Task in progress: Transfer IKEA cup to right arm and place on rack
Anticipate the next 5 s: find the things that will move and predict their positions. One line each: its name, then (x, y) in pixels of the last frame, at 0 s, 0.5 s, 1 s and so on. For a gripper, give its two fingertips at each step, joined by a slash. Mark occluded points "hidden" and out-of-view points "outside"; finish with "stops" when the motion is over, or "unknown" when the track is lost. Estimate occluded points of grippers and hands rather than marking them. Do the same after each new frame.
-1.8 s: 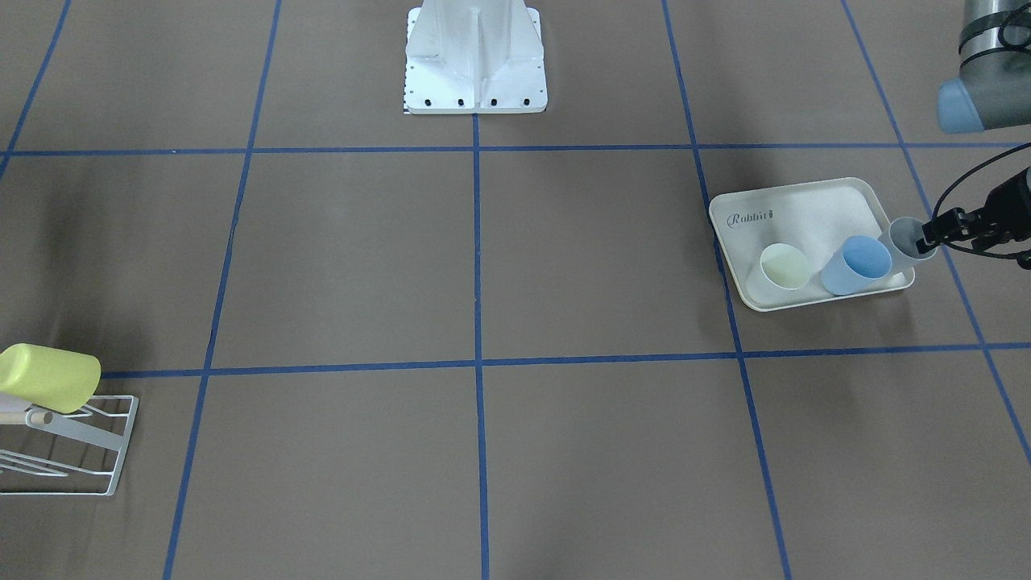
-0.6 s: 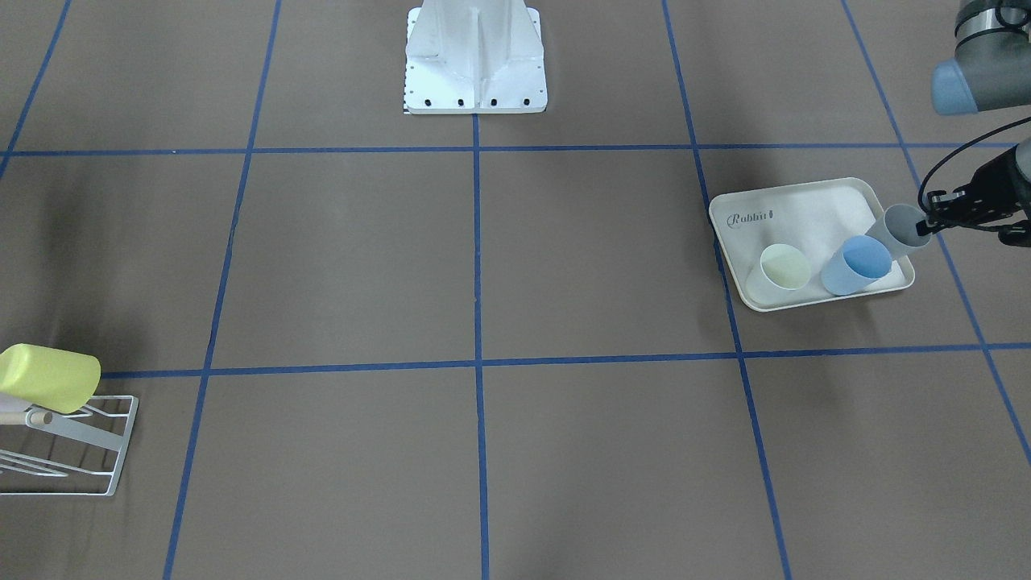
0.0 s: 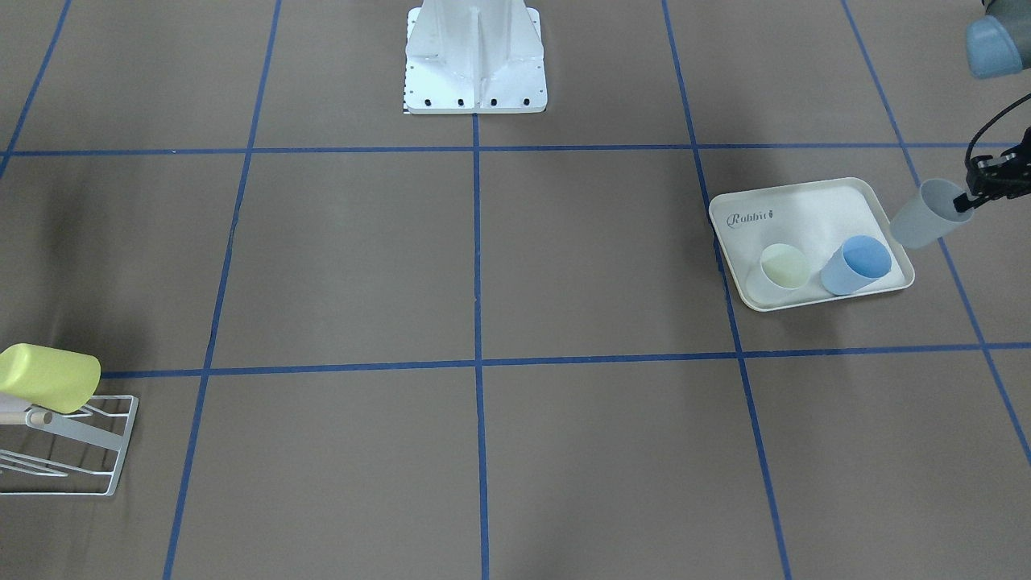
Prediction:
grey cup: (930, 214) (867, 184) (805, 155) (719, 128) (605, 105) (551, 80) (515, 53) (503, 31) (511, 21) (508, 13) (494, 6)
robot's left gripper: (961, 207)/(959, 207) (950, 172)/(949, 172) (860, 147)/(859, 147) (748, 115)/(747, 115) (630, 98)/(629, 97) (552, 84)/(552, 83) (528, 61)/(528, 60) (530, 38)/(530, 37) (532, 27)/(532, 27) (530, 18)/(530, 18) (514, 8)/(514, 8)
robot's right gripper: outside (6, 278)/outside (115, 224)/(68, 238) (196, 140)/(165, 169) (245, 106)/(216, 143) (268, 78)/(238, 124) (308, 25)/(284, 85) outside/(356, 45) outside/(401, 25) outside/(421, 30) outside/(440, 29)

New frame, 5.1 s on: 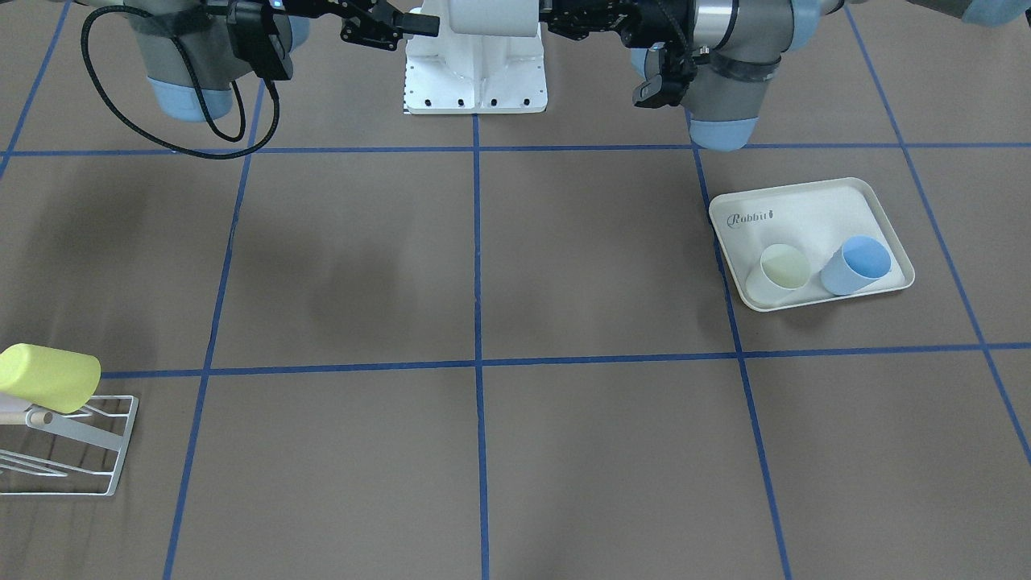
grey cup: (491, 5) (486, 3) (481, 2) (480, 2) (479, 2) (479, 2) (478, 2) (477, 3) (478, 3) (449, 55) (395, 152)
robot's left gripper: (512, 7)/(512, 6) outside outside (499, 1)/outside (499, 1)/outside (499, 0)/outside (498, 0)/outside (497, 0)/outside (497, 2)/outside (510, 9)/outside (576, 66)/(598, 26)
robot's right gripper: outside/(441, 28) outside/(444, 27) outside/(452, 23) outside/(457, 18) outside/(456, 21) outside/(455, 25) outside/(455, 28) outside/(459, 25) outside/(462, 20) outside/(460, 25) (432, 79)/(424, 116)

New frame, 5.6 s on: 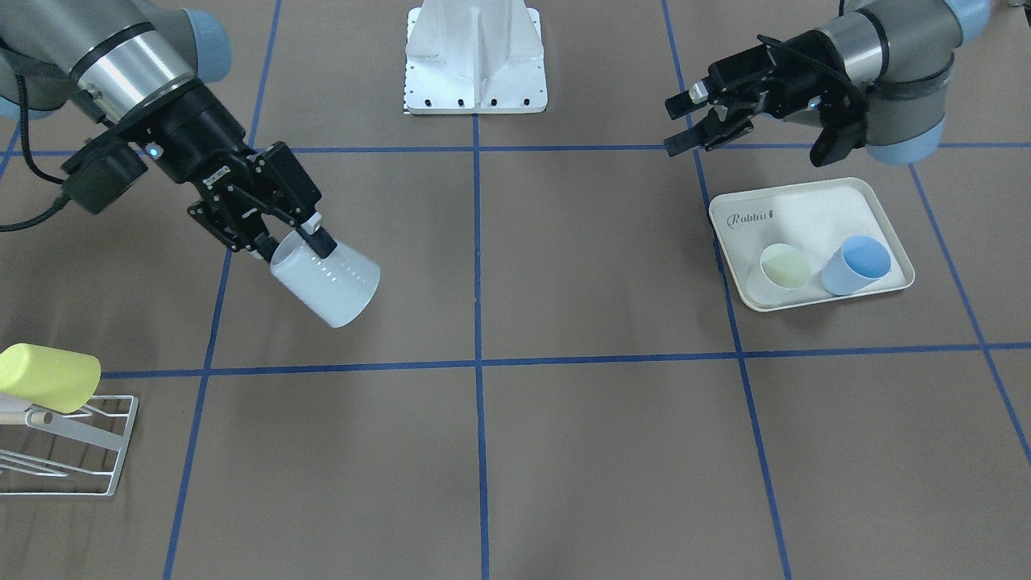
grey cup: (325, 277) (196, 341) (109, 398) (30, 457) (0, 477) (0, 471) (0, 466) (0, 461) (9, 465) (24, 475) (24, 474)
robot's left gripper: (668, 150)/(669, 114) (761, 206)/(742, 174) (850, 245)/(817, 216) (911, 253)/(870, 226) (913, 244)/(873, 217) (912, 242)/(871, 215) (911, 242)/(871, 216) (911, 240)/(871, 212) (911, 238)/(870, 210) (914, 242)/(871, 214) (962, 247)/(909, 225)
robot's right gripper: (327, 258)/(291, 274) (212, 324)/(158, 332) (77, 393)/(14, 397) outside outside outside outside outside outside (2, 462)/outside (9, 449)/outside

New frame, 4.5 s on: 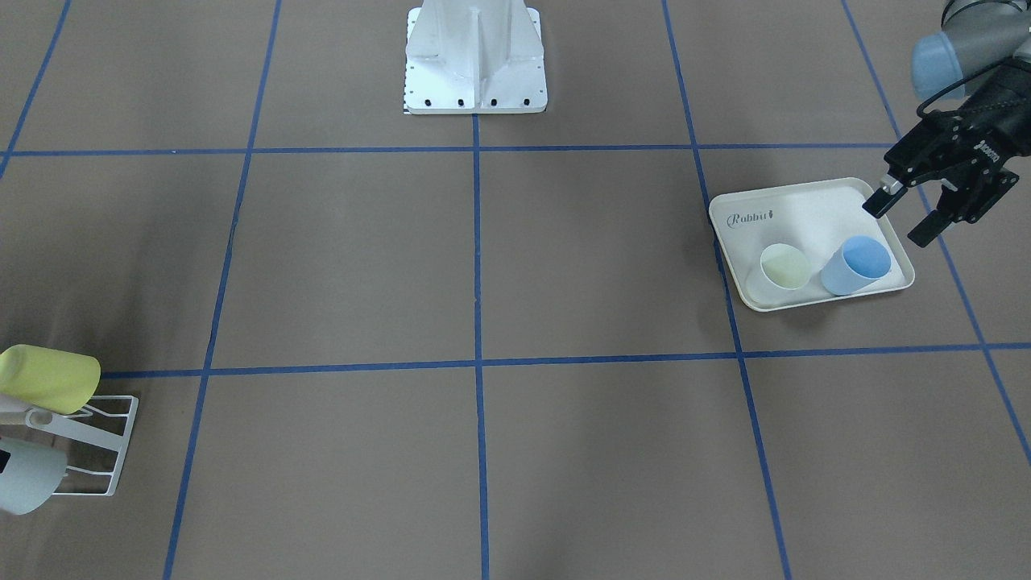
light blue cup: (857, 264) (857, 264) (857, 264) (857, 264) (857, 264) (857, 264) (857, 264) (863, 263) (887, 255) (865, 241) (802, 222)
robot's left gripper: (914, 242)/(872, 214) (964, 247)/(911, 225) (1008, 229)/(953, 218) (988, 221)/(936, 218) (935, 235)/(883, 235) (925, 250)/(873, 251) (905, 257)/(858, 259) (877, 265)/(861, 265) (896, 264)/(895, 264) (923, 232)/(921, 232) (901, 218)/(899, 218)
robot's right gripper: (2, 462)/outside (9, 448)/outside (10, 374)/outside (38, 285)/outside (48, 258)/outside (46, 251)/outside (46, 251)/outside (47, 251)/outside (52, 250)/outside (56, 248)/outside (59, 243)/outside

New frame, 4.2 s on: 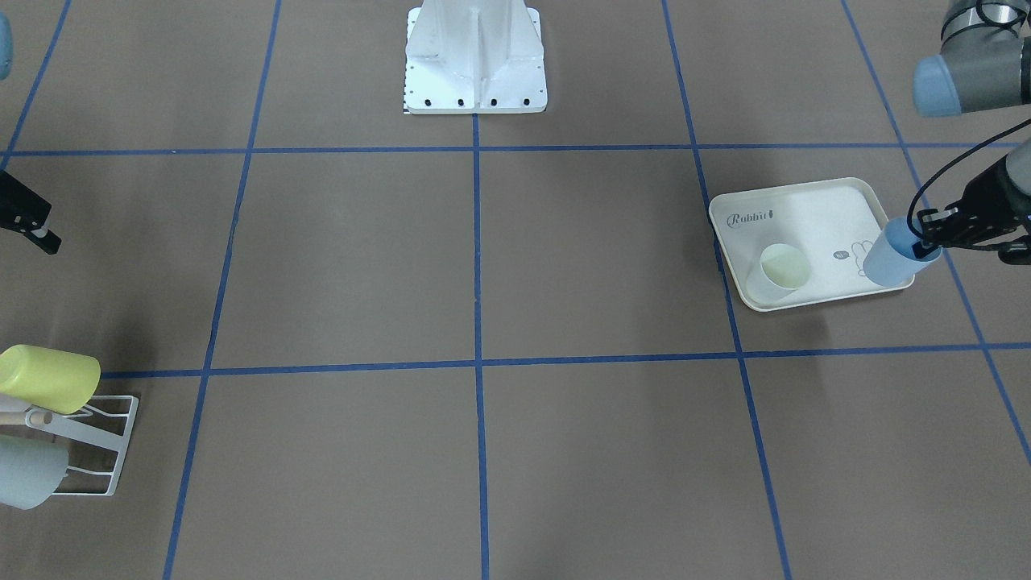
light blue cup: (899, 251) (836, 232) (772, 213) (709, 194) (660, 171) (614, 147) (567, 124) (536, 85) (508, 42) (484, 8) (467, 4)
robot's left gripper: (920, 252)/(918, 252) (918, 221)/(916, 221) (861, 219)/(860, 219) (733, 197)/(732, 198) (648, 163)/(647, 163) (604, 130)/(602, 130) (570, 134)/(569, 133) (546, 103)/(546, 102) (496, 42)/(496, 41) (491, 11)/(492, 10) outside
robot's right gripper: (55, 249)/outside (57, 246)/outside (61, 240)/outside (107, 237)/(47, 249) (155, 217)/(107, 230) (191, 178)/(158, 199) (221, 135)/(197, 169) (261, 104)/(240, 145) (307, 42)/(295, 97) outside/(343, 55) outside/(368, 35)

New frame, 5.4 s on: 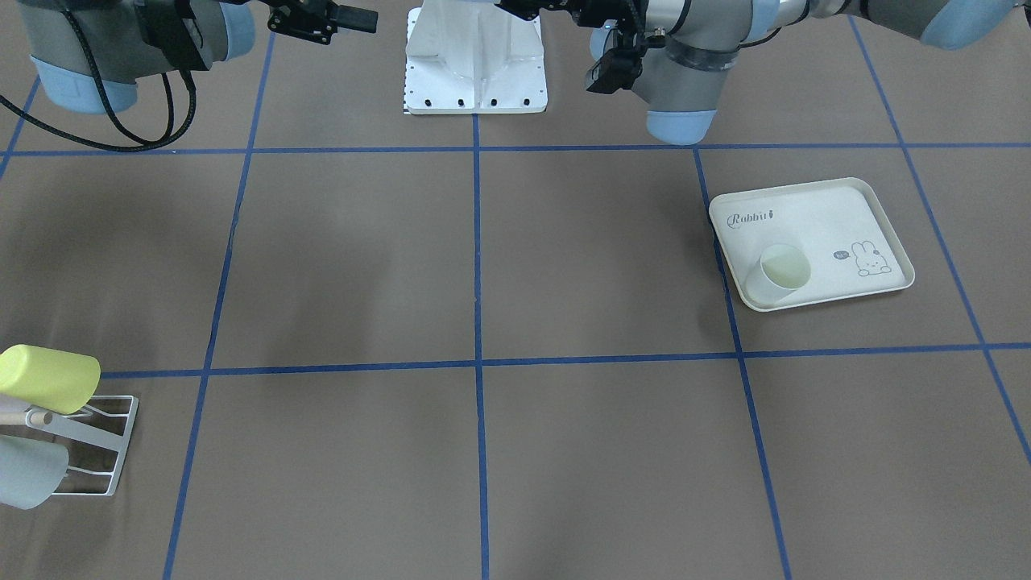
light blue cup: (454, 0) (441, 0) (431, 0) (427, 0) (423, 0) (420, 0) (420, 0) (419, 0) (416, 0) (394, 24) (332, 120)
robot's left gripper: outside outside outside outside outside outside outside (434, 2)/outside (481, 56)/(493, 16) (528, 96)/(544, 56) (601, 165)/(610, 121)
robot's right gripper: outside/(379, 24) outside/(390, 17) outside/(396, 15) outside/(400, 14) outside/(405, 8) outside/(409, 3) outside/(410, 1) outside/(410, 2) outside/(404, 11) outside/(389, 32) (323, 88)/(326, 130)

